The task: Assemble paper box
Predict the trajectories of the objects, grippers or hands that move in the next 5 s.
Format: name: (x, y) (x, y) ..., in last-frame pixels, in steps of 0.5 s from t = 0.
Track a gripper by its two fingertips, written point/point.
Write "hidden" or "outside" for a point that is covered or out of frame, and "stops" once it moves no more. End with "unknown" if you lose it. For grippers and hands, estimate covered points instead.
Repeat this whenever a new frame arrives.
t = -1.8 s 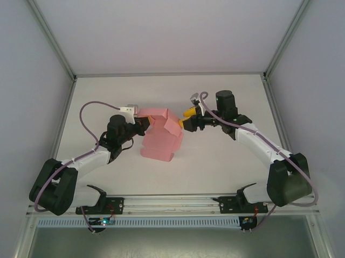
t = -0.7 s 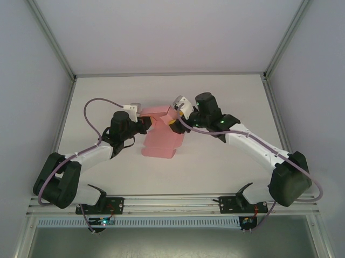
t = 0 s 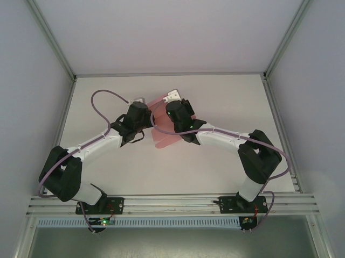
pink paper box: (169, 119) (174, 113) (171, 123) (167, 133) (163, 140) (162, 140) (162, 144) (165, 150) stops
robot's left gripper: (150, 114)/(151, 114) (153, 112)/(154, 111) (150, 118)/(151, 118) (151, 120)/(152, 120) (159, 114)/(159, 115) (169, 130)/(168, 131) (185, 137)/(180, 142) (192, 127)/(181, 144) (170, 105)/(180, 126) (138, 129)/(155, 142) (143, 141)/(152, 147)
robot's right gripper: (181, 99)/(182, 99) (182, 91)/(183, 91) (175, 106)/(183, 100) (183, 108)/(200, 95) (204, 108)/(223, 100) (210, 112)/(229, 105) (215, 112)/(235, 108) (211, 115)/(231, 109) (191, 127)/(201, 109) (178, 135)/(177, 117) (178, 129)/(178, 126)

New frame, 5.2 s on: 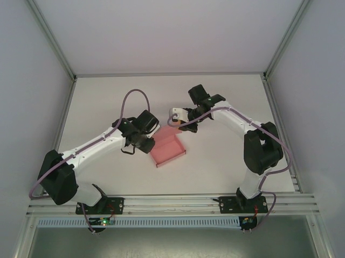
pink paper box: (165, 146) (169, 131) (168, 122) (167, 120) (165, 120) (164, 124) (164, 128) (164, 129) (164, 131) stops
robot's left gripper: (146, 141)/(151, 144) (151, 124)/(151, 125) (150, 116)/(151, 116) (150, 112)/(151, 112) (151, 112)/(151, 112) (151, 125)/(153, 125) (144, 124)/(160, 124) (132, 126)/(149, 120) (142, 134)/(152, 127) (147, 131)/(154, 127) (151, 129)/(154, 127)
robot's right gripper: (178, 127)/(178, 127) (179, 114)/(179, 114) (176, 108)/(176, 108) (175, 109)/(175, 109) (175, 111)/(175, 111) (177, 122)/(177, 122) (179, 129)/(179, 129) (177, 132)/(177, 132) (175, 138)/(178, 135) (184, 142)/(196, 130) (184, 128)/(199, 123)

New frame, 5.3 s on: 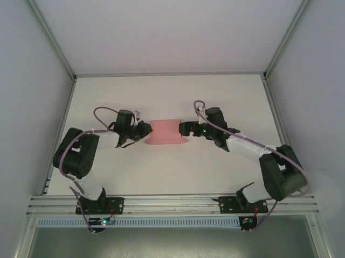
pink paper box: (166, 132) (166, 130) (166, 127) (168, 124) (175, 119) (182, 115) (184, 115) (184, 117) (183, 122) (180, 131) (179, 137)
robot's left gripper: (152, 129)/(153, 128) (152, 129)/(152, 128) (151, 129)/(153, 127) (149, 107)/(162, 108) (168, 107)/(179, 125) (171, 109)/(179, 128) (174, 111)/(179, 122) (176, 112)/(179, 119) (174, 115)/(175, 122) (171, 132)/(172, 138) (172, 133)/(172, 139)
robot's right gripper: (180, 126)/(194, 124) (173, 130)/(186, 131) (169, 125)/(174, 127) (176, 116)/(180, 118) (188, 109)/(190, 115) (191, 110)/(193, 117) (191, 109)/(193, 117) (192, 103)/(195, 120) (226, 94)/(240, 106) (227, 105)/(247, 106) (194, 132)/(204, 125)

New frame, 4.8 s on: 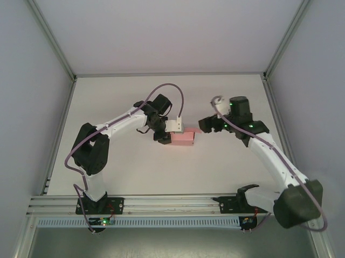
pink paper box: (180, 137) (179, 137) (178, 134) (177, 133) (175, 132) (174, 132) stops
robot's left gripper: (171, 133)/(171, 139) (172, 133)/(172, 139) (172, 131)/(172, 137) (171, 129)/(171, 135) (171, 124)/(174, 134) (159, 112)/(169, 123) (152, 122)/(159, 126) (158, 122)/(159, 122) stops
robot's right gripper: (200, 121)/(214, 114) (196, 132)/(201, 129) (195, 129)/(195, 129) (192, 126)/(192, 126) (190, 126)/(190, 126) stops

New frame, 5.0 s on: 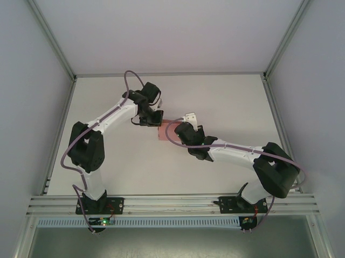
robot's left gripper: (160, 124)/(160, 124) (159, 126)/(161, 126) (157, 126)/(173, 126) (146, 121)/(160, 113) (156, 128)/(165, 121) (157, 125)/(163, 121) (158, 124)/(164, 120) (159, 124)/(165, 121) (161, 124)/(165, 123) (164, 121)/(166, 121) (166, 120)/(168, 120)
robot's right gripper: (189, 127)/(189, 127) (189, 127)/(189, 127) (188, 128)/(188, 128) (187, 128)/(188, 128) (188, 128)/(188, 128) (186, 129)/(188, 128) (177, 130)/(192, 127) (185, 126)/(198, 127) (186, 128)/(194, 129) (189, 128)/(192, 128) (191, 126)/(193, 126)

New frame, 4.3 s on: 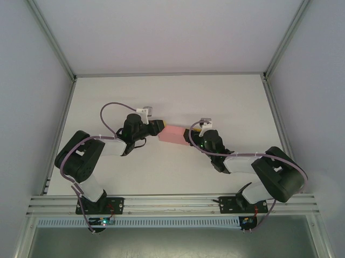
pink paper box: (175, 135) (176, 134) (177, 133) (178, 133) (179, 133) (179, 132) (178, 131) (176, 128) (173, 124) (172, 127) (171, 129)
robot's left gripper: (163, 121)/(165, 121) (165, 121)/(167, 121) (163, 119)/(171, 119) (158, 119)/(173, 118) (137, 102)/(155, 99) (126, 122)/(145, 119) (121, 125)/(140, 122) (118, 123)/(137, 120) stops
robot's right gripper: (186, 129)/(192, 129) (190, 128)/(193, 127) (189, 122)/(193, 122) (186, 121)/(198, 121) (174, 125)/(186, 111) (174, 138)/(174, 119) (176, 136)/(177, 127) (176, 128)/(177, 123) (172, 121)/(173, 116) (169, 131)/(170, 120) (169, 145)/(172, 125)

